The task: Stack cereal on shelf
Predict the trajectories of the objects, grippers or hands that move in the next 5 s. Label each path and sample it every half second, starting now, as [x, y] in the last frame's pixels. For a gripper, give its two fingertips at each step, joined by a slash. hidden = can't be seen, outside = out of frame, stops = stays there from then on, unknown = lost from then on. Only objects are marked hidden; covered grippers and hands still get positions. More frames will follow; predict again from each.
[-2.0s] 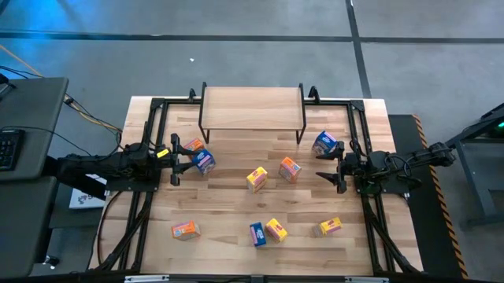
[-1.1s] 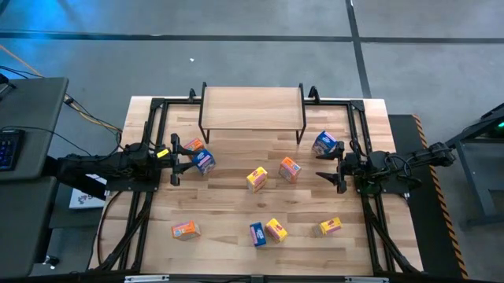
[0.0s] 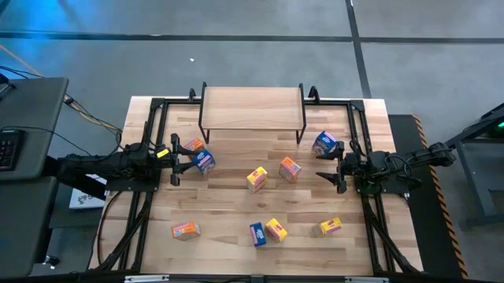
robot's left gripper: [200, 155]/[200, 163] [200, 153]/[200, 161] [198, 146]/[199, 153] [198, 148]/[199, 155] [197, 145]/[197, 152] [199, 138]/[200, 146] [204, 139]/[207, 144] [200, 150]/[206, 155] [200, 154]/[205, 159] [196, 155]/[205, 163] [196, 155]/[205, 164]

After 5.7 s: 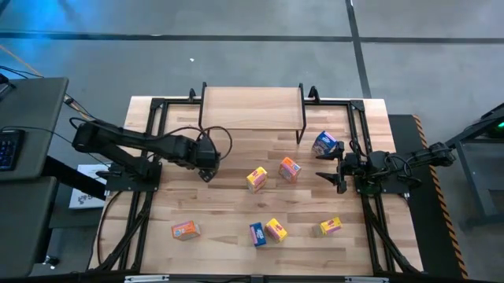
blue cereal box: hidden hidden hidden [208, 160] [213, 146] [220, 128] [216, 97] [213, 87] [214, 88] stops
robot's left gripper: [195, 155]/[207, 166] [197, 157]/[206, 166] [199, 158]/[204, 165] [199, 161]/[204, 167] [206, 157]/[210, 164] [208, 122]/[209, 130] [204, 90]/[205, 98] [206, 79]/[208, 88] [208, 82]/[209, 90] stops

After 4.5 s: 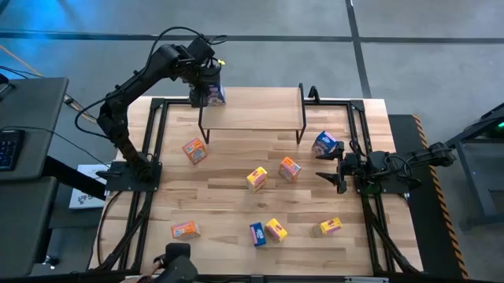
robot's left gripper: [209, 86]/[209, 93] [210, 84]/[210, 93] [210, 81]/[210, 95] [206, 74]/[208, 90] [196, 67]/[202, 84] [199, 94]/[203, 109] [204, 113]/[206, 129] [214, 125]/[218, 141] [220, 137]/[223, 154] [224, 138]/[228, 154] [226, 140]/[229, 158]

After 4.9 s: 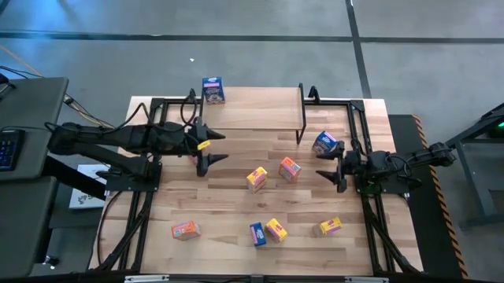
orange cereal box: [290, 170] [290, 170] [290, 170] [290, 170] [290, 170] [290, 170] [290, 170] [286, 167] [282, 164] [281, 138] [285, 106]
robot's right gripper: [316, 170]/[315, 156] [329, 155]/[327, 142] [314, 149]/[317, 136] [296, 155]/[303, 145] [290, 163]/[300, 154] [287, 170]/[297, 161] [286, 175]/[296, 166] [288, 174]/[294, 168] [282, 169]/[287, 162] [282, 143]/[285, 134] [289, 109]/[290, 100]

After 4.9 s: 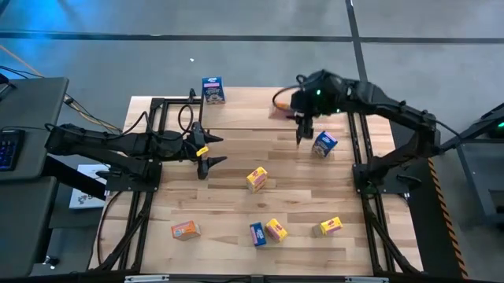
orange cereal box: [283, 112] [293, 83] [291, 75] [289, 89] [289, 94] stops
robot's left gripper: [223, 140]/[227, 157] [221, 128]/[227, 144] stops
robot's right gripper: [287, 116]/[288, 107] [296, 89]/[298, 79] [293, 83]/[294, 74] [293, 94]/[293, 86] [293, 99]/[293, 91] [293, 101]/[293, 94] [292, 100]/[293, 92] [292, 100]/[293, 88] [294, 94]/[295, 82] [295, 90]/[297, 78] [291, 109]/[292, 97]

